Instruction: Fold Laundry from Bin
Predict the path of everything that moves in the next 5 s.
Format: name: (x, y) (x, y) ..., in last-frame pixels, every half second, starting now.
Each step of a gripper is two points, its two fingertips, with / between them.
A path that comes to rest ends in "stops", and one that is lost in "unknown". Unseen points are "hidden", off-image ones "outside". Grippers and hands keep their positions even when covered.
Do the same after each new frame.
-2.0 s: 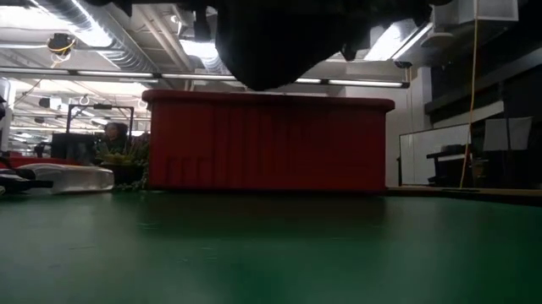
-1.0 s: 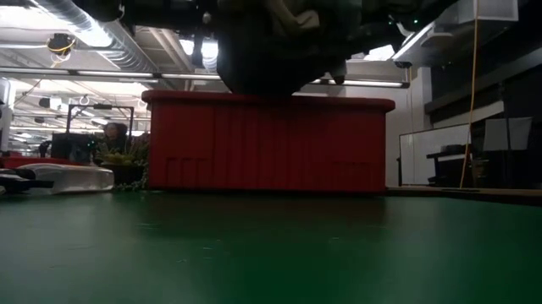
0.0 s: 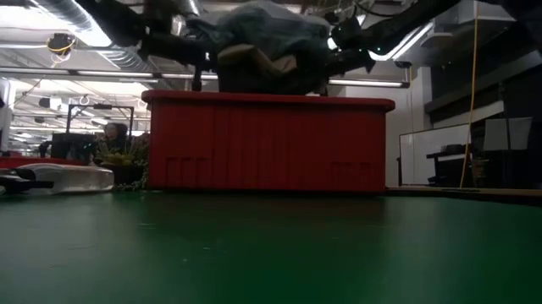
dark blue-gray folded garment: (261, 52) (263, 85) (264, 118) hidden hidden hidden hidden hidden hidden hidden hidden
left gripper: (232, 68)/(232, 68) (229, 92)/(229, 92) (225, 117)/(225, 117) (223, 121)/(223, 121) (219, 120)/(214, 120) (214, 113)/(201, 115) (213, 108)/(189, 110) (217, 92)/(182, 96) (232, 91)/(192, 94) (238, 119)/(202, 121) (235, 137)/(202, 138)
right gripper: (300, 74)/(300, 74) (302, 98)/(302, 98) (305, 122)/(305, 122) (307, 125)/(307, 125) (311, 125)/(315, 126) (314, 123)/(325, 124) (316, 117)/(336, 119) (311, 100)/(343, 104) (286, 95)/(320, 100) (278, 120)/(308, 123) (287, 139)/(316, 141)

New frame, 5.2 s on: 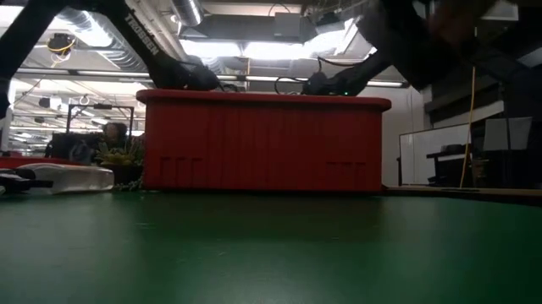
left gripper: (233, 139)/(202, 139) (234, 118)/(200, 120) (229, 133)/(196, 135) (227, 144)/(195, 144) (227, 130)/(195, 131) (227, 117)/(195, 118) (224, 117)/(191, 119) (224, 107)/(188, 109) (235, 67)/(188, 71) (219, 46)/(179, 50) (185, 34)/(141, 44)
right gripper: (290, 142)/(318, 144) (286, 118)/(318, 122) (286, 130)/(317, 133) (285, 144)/(313, 145) (286, 132)/(315, 134) (287, 120)/(318, 123) (290, 121)/(319, 124) (294, 117)/(317, 118) (299, 94)/(308, 89) (304, 60)/(311, 56) (332, 59)/(338, 57)

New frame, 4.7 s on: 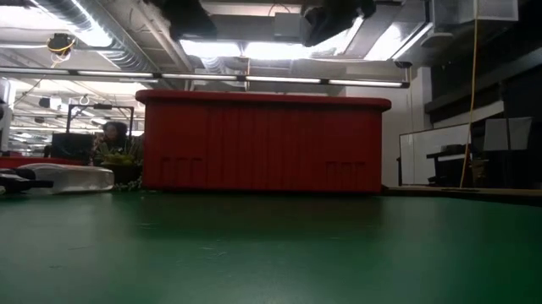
left gripper: (213, 37)/(175, 41) (166, 32)/(119, 46) (152, 65)/(108, 88) (145, 79)/(101, 105) (147, 85)/(102, 109) (147, 79)/(105, 106) (144, 72)/(110, 104) (143, 68)/(114, 101) (143, 70)/(114, 102) stops
right gripper: (306, 46)/(312, 43) (350, 67)/(356, 66) (400, 54)/(408, 53) (423, 65)/(429, 63) (420, 89)/(426, 86) (414, 85)/(420, 83) (414, 85)/(421, 83) (418, 85)/(426, 83) (423, 91)/(435, 91) (429, 96)/(444, 99) (427, 97)/(442, 99)

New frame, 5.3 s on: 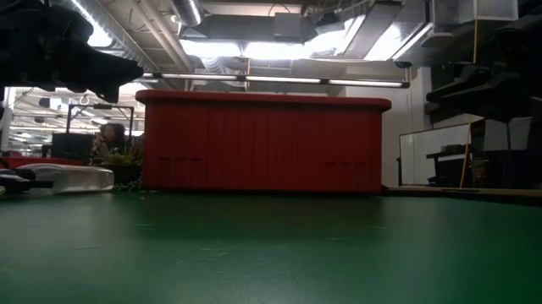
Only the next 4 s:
right gripper: (426, 97)/(440, 99) (431, 99)/(437, 100) (431, 99)/(437, 100) (430, 99)/(436, 100) (430, 99)/(436, 100) (429, 83)/(434, 84) (425, 76)/(430, 77) stops

